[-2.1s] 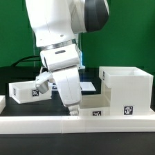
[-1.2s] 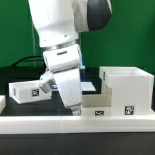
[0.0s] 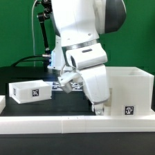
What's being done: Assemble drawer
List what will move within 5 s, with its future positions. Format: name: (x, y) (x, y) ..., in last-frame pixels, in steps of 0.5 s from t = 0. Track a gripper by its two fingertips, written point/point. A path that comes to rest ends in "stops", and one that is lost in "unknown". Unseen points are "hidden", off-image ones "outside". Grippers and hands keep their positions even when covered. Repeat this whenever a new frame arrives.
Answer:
white drawer with knob: (117, 108) (119, 108) (120, 108) stops
gripper: (99, 115)/(93, 107) (102, 116)/(95, 107) (85, 113)/(81, 104) (68, 97)/(67, 90) (60, 90)/(61, 84) (51, 90)/(57, 84) (44, 81)/(60, 76) (40, 79)/(59, 75) (37, 79)/(55, 76) (35, 85)/(53, 82) (35, 93)/(53, 90)

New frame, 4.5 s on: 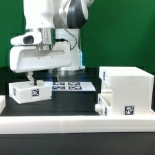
white drawer with knob: (31, 91) (31, 91) (32, 91) (33, 90) (39, 85) (44, 84) (49, 84) (54, 84) (58, 86) (65, 87) (77, 89)
gripper: (35, 85)/(53, 82) (35, 93)/(53, 90) (40, 93)/(49, 91) (44, 92)/(45, 92) (53, 86)/(54, 86) (53, 83)/(54, 83) (52, 83)/(52, 83) (50, 84)/(50, 83) (54, 85)/(54, 84) (58, 84)/(58, 84) (67, 87)/(67, 87)

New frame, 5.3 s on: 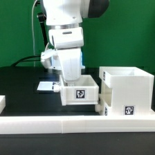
white drawer with knob: (79, 90) (84, 90) (86, 91) (89, 93) (92, 93) (92, 93) (92, 93) (93, 93) (94, 93) (96, 93) (96, 93)
gripper: (71, 88)/(71, 87) (75, 89)/(74, 88) (76, 90)/(76, 89) (80, 91)/(80, 90) (83, 91)/(82, 90) (83, 91)/(82, 90) (82, 91)/(82, 91) (83, 91)/(83, 90) (89, 90)/(89, 90) (87, 92)/(87, 91) (90, 88)/(87, 82)

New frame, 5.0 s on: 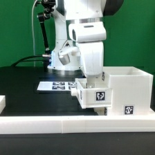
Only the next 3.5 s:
white drawer with knob: (96, 93) (96, 93) (96, 93) (97, 92) (100, 92) (109, 92) (120, 91) (121, 91)
gripper: (90, 88)/(87, 82) (76, 76)/(73, 70) (70, 85)/(66, 77) (75, 97)/(72, 88) (80, 99)/(76, 90) (91, 98)/(85, 89) (103, 98)/(97, 90) (86, 97)/(82, 88)

